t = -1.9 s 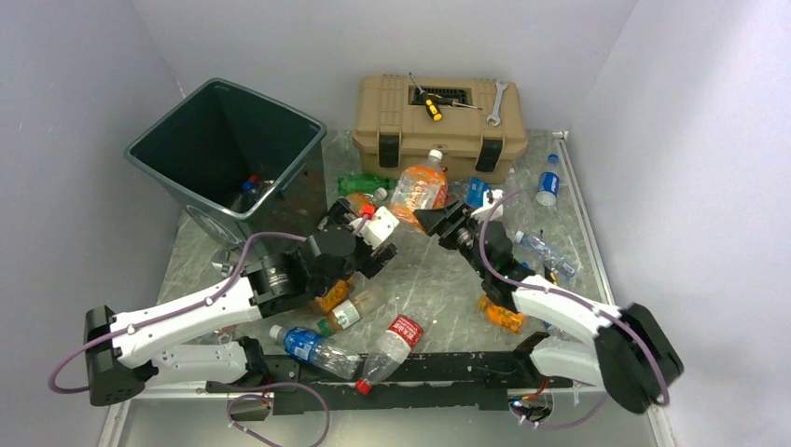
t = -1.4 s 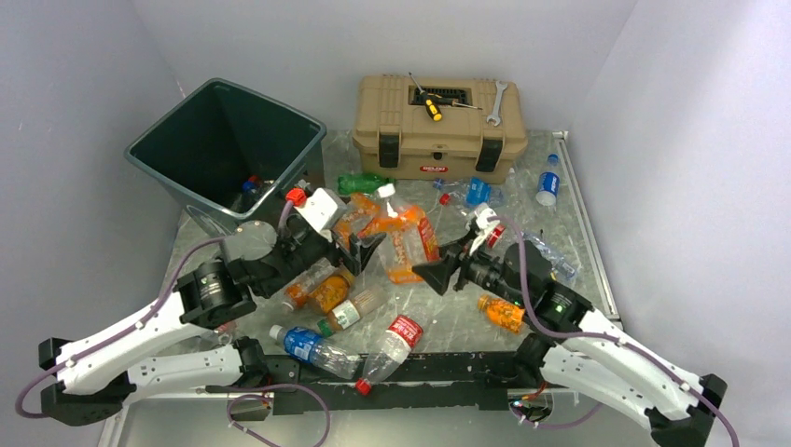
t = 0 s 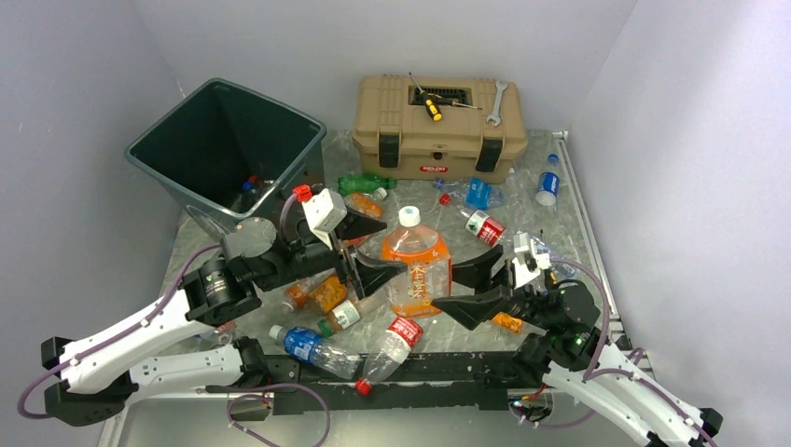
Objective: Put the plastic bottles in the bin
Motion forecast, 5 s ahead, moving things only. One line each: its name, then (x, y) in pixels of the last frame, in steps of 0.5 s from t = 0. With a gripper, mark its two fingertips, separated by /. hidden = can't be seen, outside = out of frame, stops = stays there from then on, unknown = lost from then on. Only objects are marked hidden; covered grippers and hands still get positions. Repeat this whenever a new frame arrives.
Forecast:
large orange-label bottle with white cap: (415, 267) (415, 268) (415, 271) (375, 207) (306, 94) (229, 120) (243, 157) (250, 193) hidden (246, 196) (246, 196)
robot's left gripper: (387, 224)/(406, 263) (399, 239)/(409, 283) (416, 260)/(417, 294) (410, 243)/(415, 270) (306, 95)/(339, 110) (200, 96)/(229, 92) (226, 146)/(250, 139) (212, 129)/(254, 118) (342, 155)/(372, 177) (354, 221)/(376, 246) (358, 223)/(380, 249)
robot's right gripper: (432, 297)/(436, 270) (436, 300)/(437, 270) (432, 304)/(431, 274) (439, 300)/(443, 259) (440, 269)/(459, 249) (437, 272)/(458, 264) (438, 280)/(457, 275) (438, 275)/(462, 268) (448, 233)/(485, 236) (458, 233)/(494, 239) (463, 220)/(498, 226)

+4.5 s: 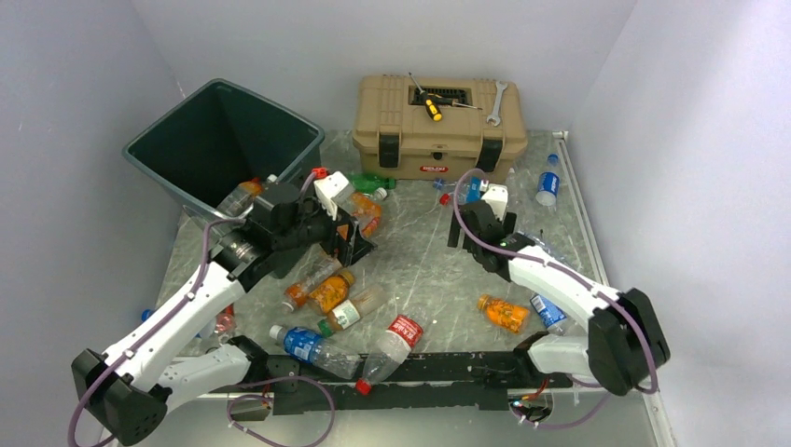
small red-capped bottle with red and white label: (481, 223) (481, 223) (476, 227) (471, 228) (469, 230) (467, 229) (449, 219) (446, 219) (451, 222) (445, 223) (444, 225)
robot's left gripper: (354, 220)/(376, 245) (359, 224)/(381, 250) (366, 230)/(386, 258) (368, 231)/(388, 259) (372, 236)/(392, 264) (372, 236)/(392, 264) (373, 234)/(394, 261) (406, 176)/(428, 209) (427, 174)/(447, 198) (441, 187)/(456, 207) (448, 196)/(453, 204)
robot's right gripper: (459, 233)/(494, 238) (465, 219)/(499, 226) (469, 219)/(502, 229) (458, 236)/(490, 245) (453, 249)/(484, 253) (451, 251)/(474, 253) (444, 245)/(467, 245) (439, 249)/(456, 240) (435, 257)/(446, 242) (430, 260)/(439, 246) (426, 263)/(440, 244)

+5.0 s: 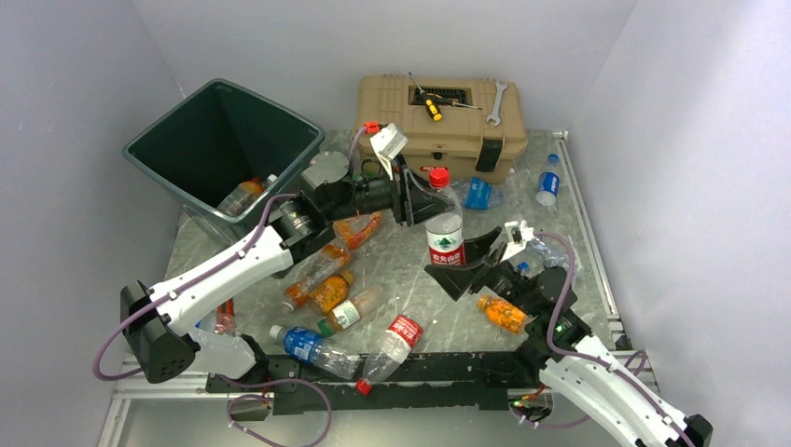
small red-capped bottle with red and white label: (444, 225) (393, 168) (297, 103) (268, 117) (270, 143) hidden hidden hidden hidden hidden hidden
robot's left gripper: (448, 195)/(453, 204) (409, 138)/(419, 150) (293, 53)/(312, 61) (248, 94)/(264, 95) (265, 131)/(279, 131) (246, 123)/(289, 124) (359, 141)/(394, 172) (345, 202)/(372, 239) stops
robot's right gripper: (426, 265)/(441, 244) (446, 264)/(467, 241) (446, 260)/(471, 243) (441, 265)/(466, 249) (440, 265)/(465, 250) (440, 264)/(466, 250) (431, 261)/(459, 251) (414, 269)/(440, 270) (386, 225)/(406, 237) (367, 211)/(382, 225) (365, 221)/(372, 228)

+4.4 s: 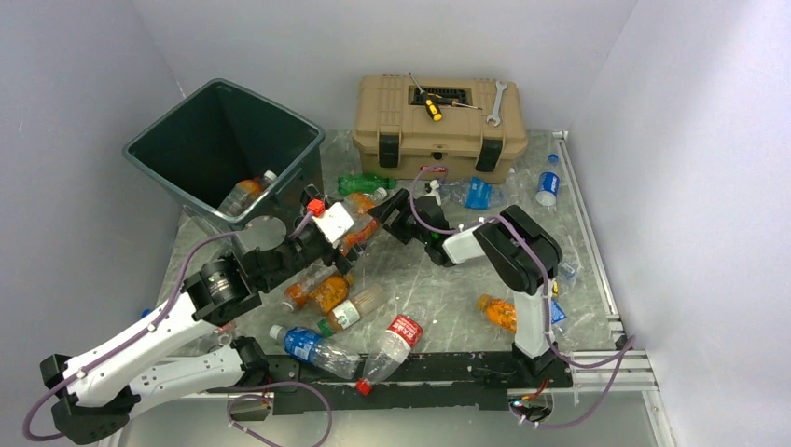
flattened orange-label bottle: (353, 219) (364, 222) (374, 225) (399, 236) (409, 259) (413, 266) (415, 267) (416, 268) (417, 269) (418, 271) (426, 273)
robot's left gripper: (344, 201)/(372, 237) (344, 200)/(372, 236) (346, 201)/(374, 237) (362, 206)/(387, 242) (397, 173)/(426, 204) (413, 208)/(437, 229) (422, 217)/(432, 226) (424, 221)/(434, 229) (426, 222)/(434, 229) (425, 224)/(432, 231) (426, 220)/(440, 237)
robot's right gripper: (368, 211)/(384, 225) (365, 219)/(373, 228) (381, 229)/(387, 235) (414, 230)/(422, 229) (427, 262)/(434, 254) (428, 265)/(435, 257) (431, 265)/(437, 256) (432, 266)/(438, 258) (432, 266)/(439, 258) (421, 276)/(438, 254) (425, 270)/(431, 260)

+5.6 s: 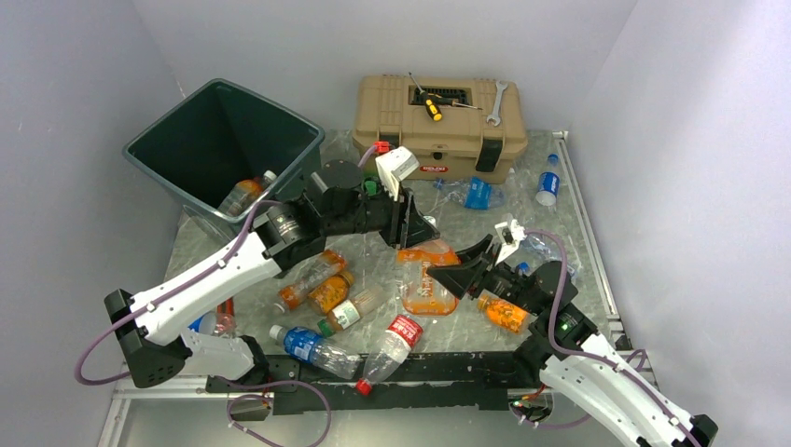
flattened orange-label bottle: (429, 272) (418, 252) (328, 154) (260, 122) (234, 138) (251, 152) (267, 169) hidden (271, 174) stops
robot's left gripper: (432, 226)/(439, 233) (420, 209)/(429, 217) (326, 114)/(342, 123) (238, 48)/(258, 52) (199, 93)/(214, 91) (208, 108)/(242, 103) (227, 82)/(277, 83) (359, 164)/(390, 197) (353, 210)/(378, 245) stops
robot's right gripper: (428, 268)/(433, 258) (425, 271)/(443, 250) (439, 253)/(462, 241) (433, 264)/(457, 259) (432, 272)/(454, 266) (434, 275)/(457, 270) (440, 265)/(466, 260) (425, 276)/(453, 269) (416, 309)/(442, 315) (406, 317)/(430, 333) (400, 313)/(418, 327)

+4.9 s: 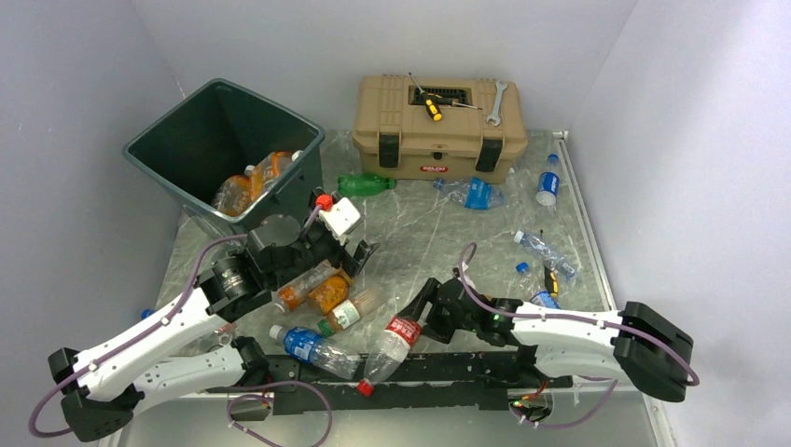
large clear bottle with red label and cap: (394, 346) (399, 332) (439, 274) (444, 278) (443, 281) (445, 280) (441, 231) (451, 225) (457, 223) (450, 210) (433, 211)
robot's left gripper: (351, 209)/(379, 243) (352, 211)/(380, 245) (355, 212)/(383, 246) (360, 217)/(386, 250) (361, 219)/(386, 252) (363, 220)/(387, 254) (388, 239)/(407, 275) (416, 248)/(427, 278) (422, 260)/(430, 281) (417, 269)/(421, 277) (379, 235)/(382, 249)
robot's right gripper: (399, 314)/(419, 329) (408, 304)/(420, 310) (454, 249)/(466, 255) (438, 255)/(463, 262) (434, 270)/(465, 275) (436, 274)/(452, 276) (434, 220)/(441, 222) (445, 212)/(447, 212) (453, 212)/(453, 210) (447, 217)/(454, 212) (491, 233)/(516, 212)

